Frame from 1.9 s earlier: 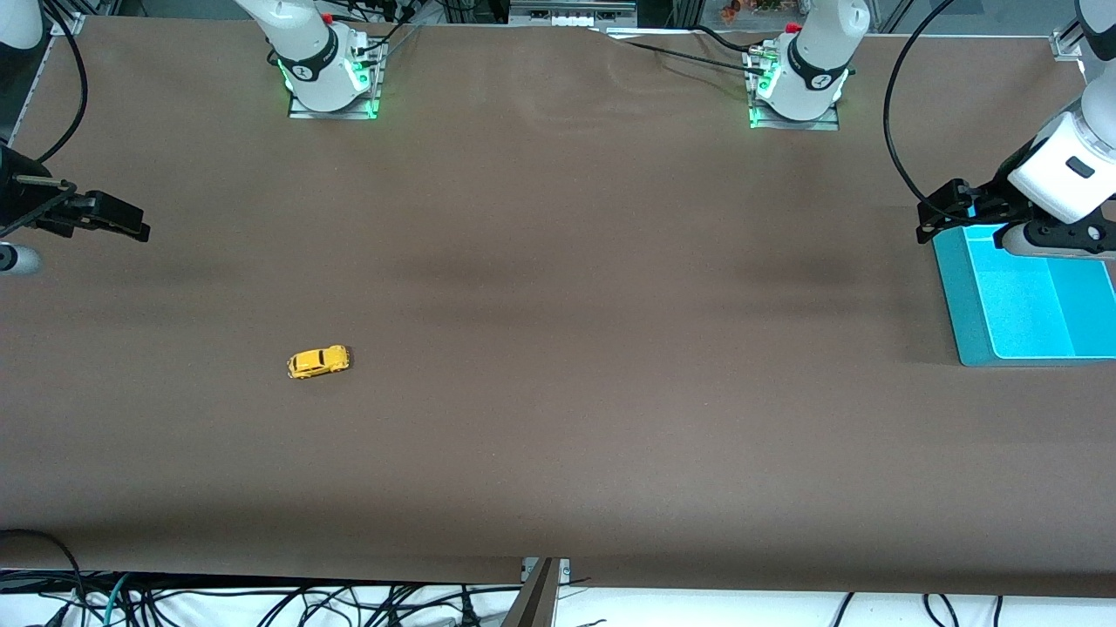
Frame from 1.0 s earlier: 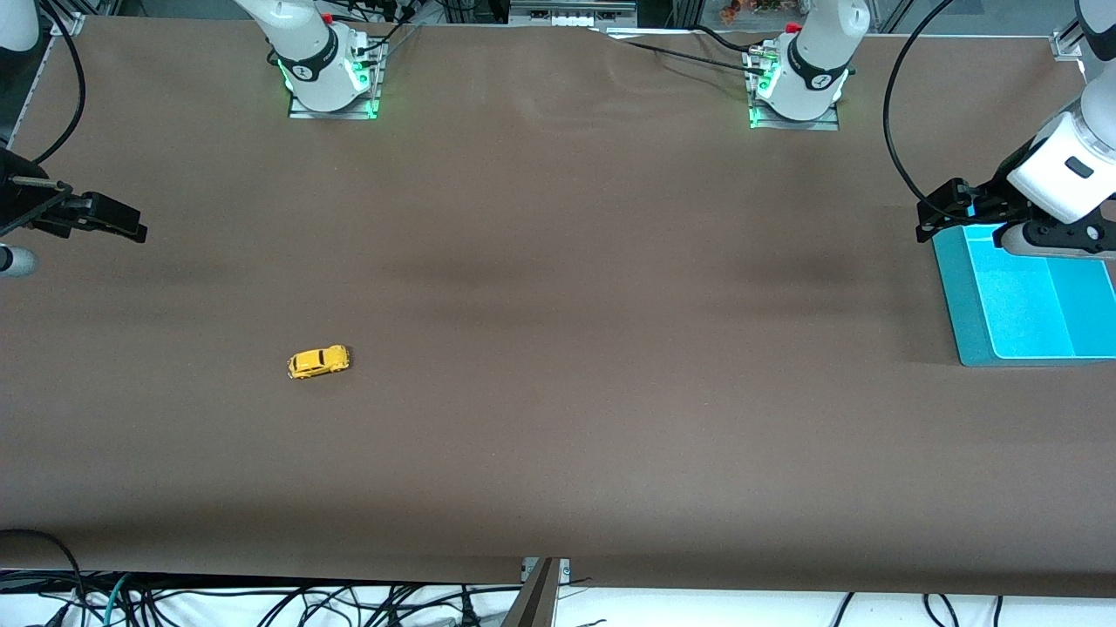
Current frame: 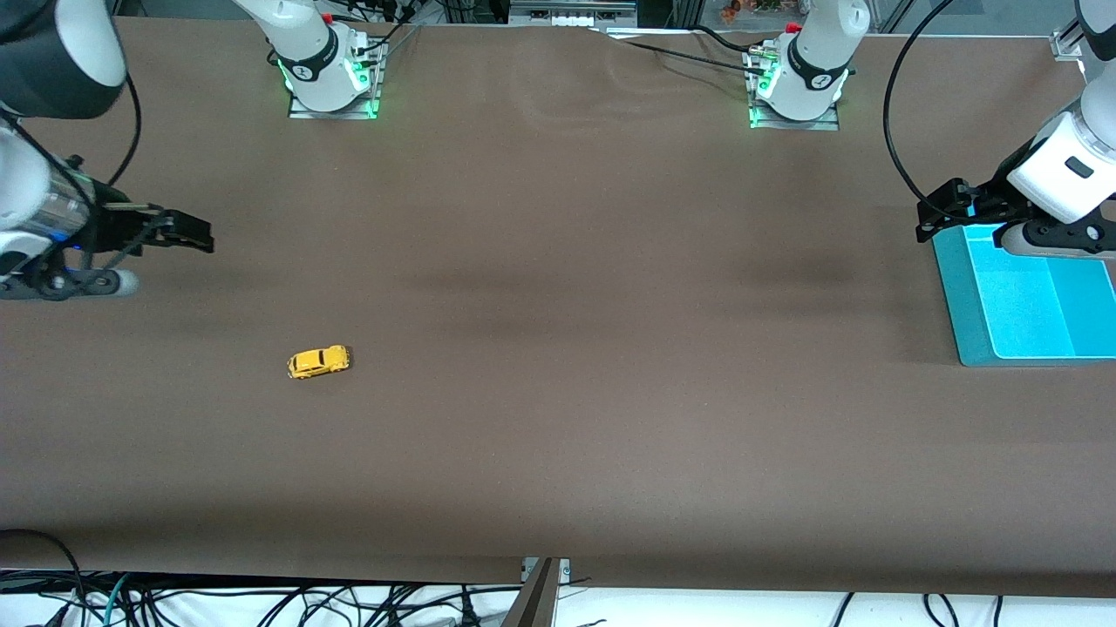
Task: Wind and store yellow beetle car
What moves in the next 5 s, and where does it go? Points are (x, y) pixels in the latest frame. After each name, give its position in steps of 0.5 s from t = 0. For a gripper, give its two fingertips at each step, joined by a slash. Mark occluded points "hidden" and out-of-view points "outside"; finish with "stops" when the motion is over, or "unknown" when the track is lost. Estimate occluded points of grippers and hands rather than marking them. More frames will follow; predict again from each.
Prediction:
yellow toy beetle car: (319, 361) (319, 361) (319, 361) (319, 361) (319, 361) (319, 361) (318, 362) (315, 364) (283, 366) (225, 366) (214, 364)
robot's right gripper: (143, 249)/(208, 245) (188, 273)/(247, 252) (242, 336)/(274, 290) (286, 370)/(296, 321) (309, 384)/(307, 339) (317, 386)/(312, 343) (317, 381)/(312, 351) (312, 375)/(311, 356) (277, 376)/(278, 357) (211, 374)/(214, 355) (201, 374)/(203, 355)

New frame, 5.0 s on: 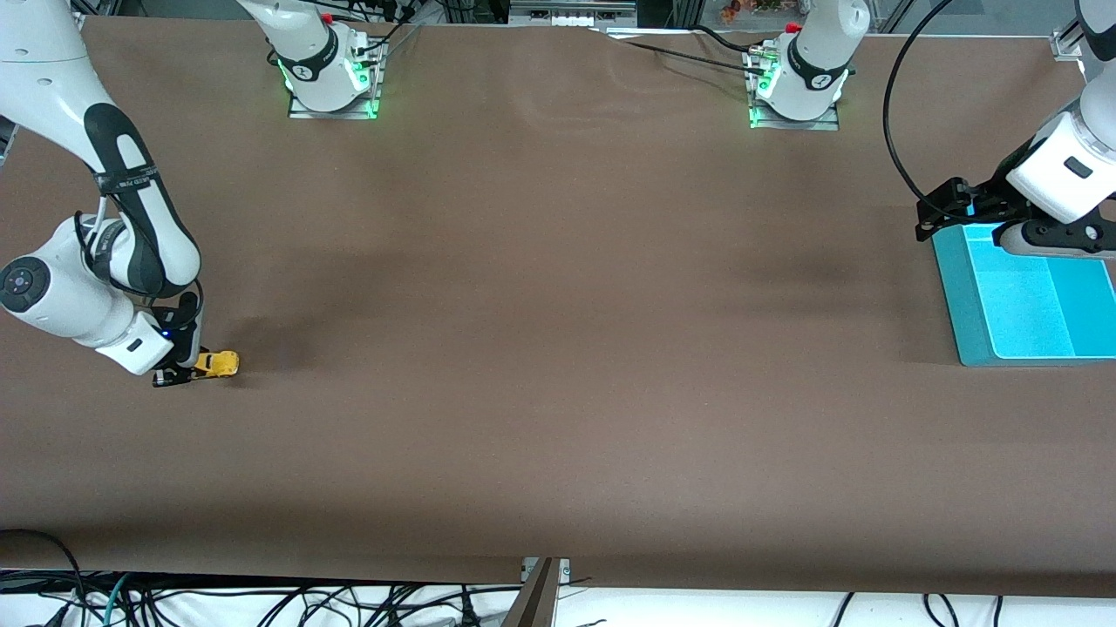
yellow toy beetle car: (207, 364) (325, 359) (442, 353) (686, 340) (866, 325) (914, 320) stops
robot's left gripper: (922, 233)/(990, 237) (922, 233)/(990, 237) (922, 233)/(990, 237) (922, 233)/(990, 237) (922, 233)/(990, 237) (918, 226)/(985, 230) (910, 221)/(977, 231) (937, 220)/(999, 244) (949, 220)/(996, 259) (946, 261)/(977, 307) (922, 276)/(944, 319)
robot's right gripper: (201, 374)/(203, 355) (206, 383)/(209, 342) (198, 394)/(201, 349) (180, 402)/(195, 353) (176, 385)/(209, 341) (171, 371)/(218, 339) (151, 323)/(208, 308) (119, 273)/(182, 260) (56, 250)/(134, 241) (49, 217)/(127, 212) (51, 208)/(124, 205)

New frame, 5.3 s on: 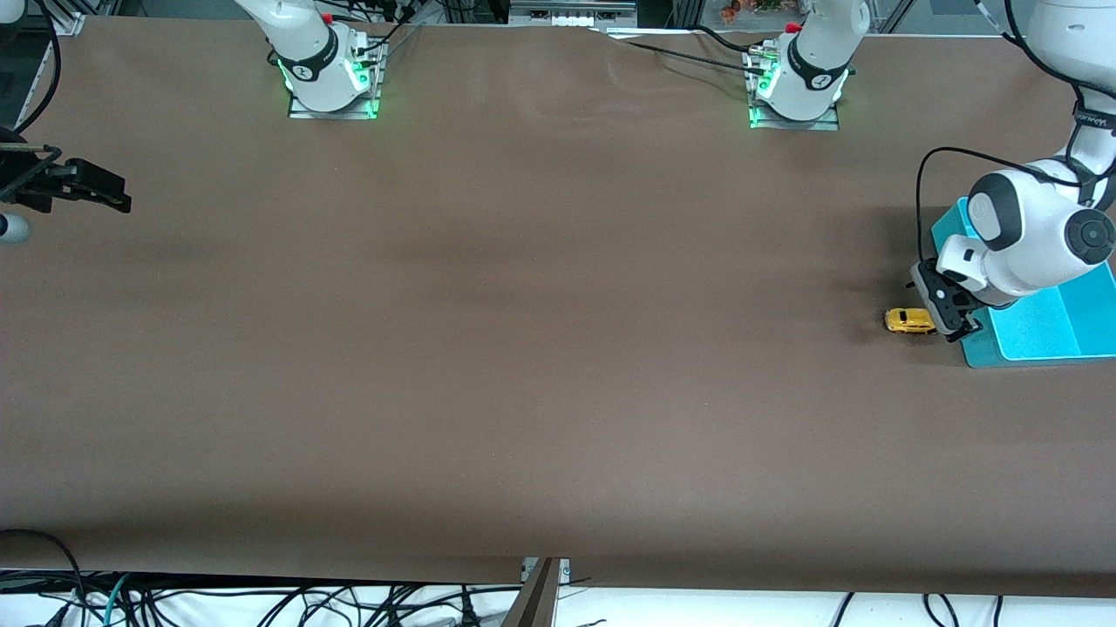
yellow toy beetle car: (914, 320) (914, 322) (915, 324) (919, 322) (960, 291) (1031, 265) (1040, 261) (1009, 267) stops
robot's left gripper: (911, 287)/(931, 329) (909, 296)/(927, 337) (904, 306)/(914, 332) (914, 316)/(920, 337) (950, 279)/(953, 303) (1051, 245)/(1054, 270) (1033, 253)/(1035, 275) (1005, 259)/(1007, 280) (1019, 246)/(1022, 286) (1060, 221)/(1066, 275) (972, 232)/(1001, 285)

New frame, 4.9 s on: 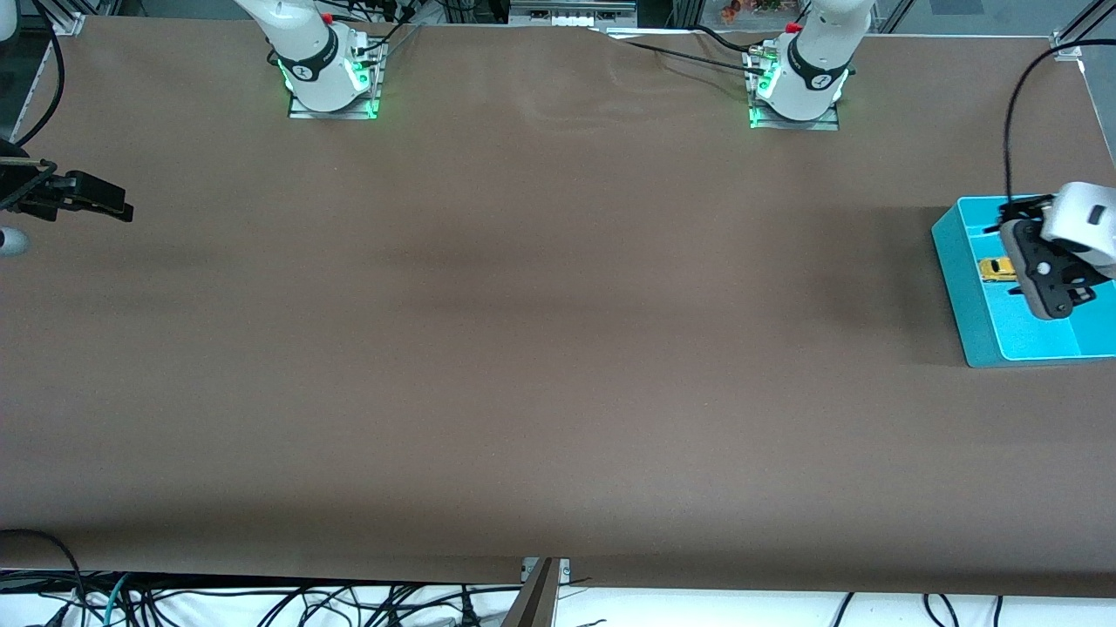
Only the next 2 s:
robot's left gripper: (990, 231)/(1014, 286) (923, 230)/(967, 276) (901, 221)/(967, 244) (912, 220)/(981, 228) (903, 221)/(971, 225)

